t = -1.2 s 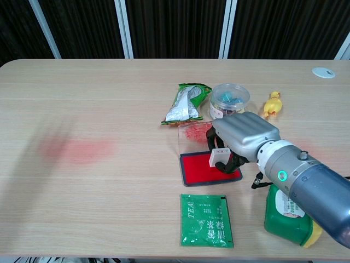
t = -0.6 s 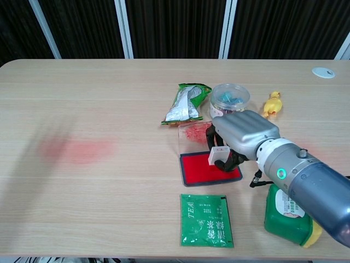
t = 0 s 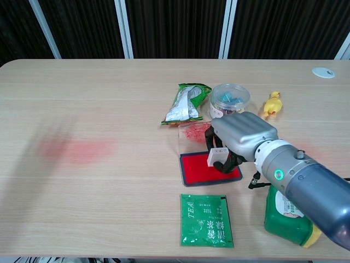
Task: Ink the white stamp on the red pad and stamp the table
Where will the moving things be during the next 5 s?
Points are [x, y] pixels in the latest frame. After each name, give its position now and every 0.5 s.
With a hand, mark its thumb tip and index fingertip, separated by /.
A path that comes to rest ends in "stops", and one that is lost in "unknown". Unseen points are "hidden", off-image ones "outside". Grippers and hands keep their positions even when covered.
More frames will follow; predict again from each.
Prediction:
white stamp with red base: [217, 159] [217, 161] [217, 159] [217, 161] [221, 150] [249, 149] [256, 153] [259, 153] [260, 152] [262, 153] [264, 155]
right robot hand: [215, 164]/[211, 151] [214, 166]/[210, 152] [214, 164]/[211, 150] [215, 167]/[211, 152] [218, 155]/[214, 141] [246, 154]/[243, 140] [254, 157]/[251, 144] [257, 157]/[254, 145] [258, 156]/[255, 144] [262, 157]/[257, 145] [265, 159]/[261, 147]

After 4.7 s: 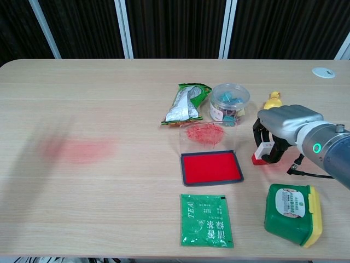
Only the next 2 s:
right robot hand: [263, 157]/[259, 145] [265, 160]/[261, 147] [263, 162]/[258, 146] [265, 165]/[249, 130] [297, 145]/[272, 86]

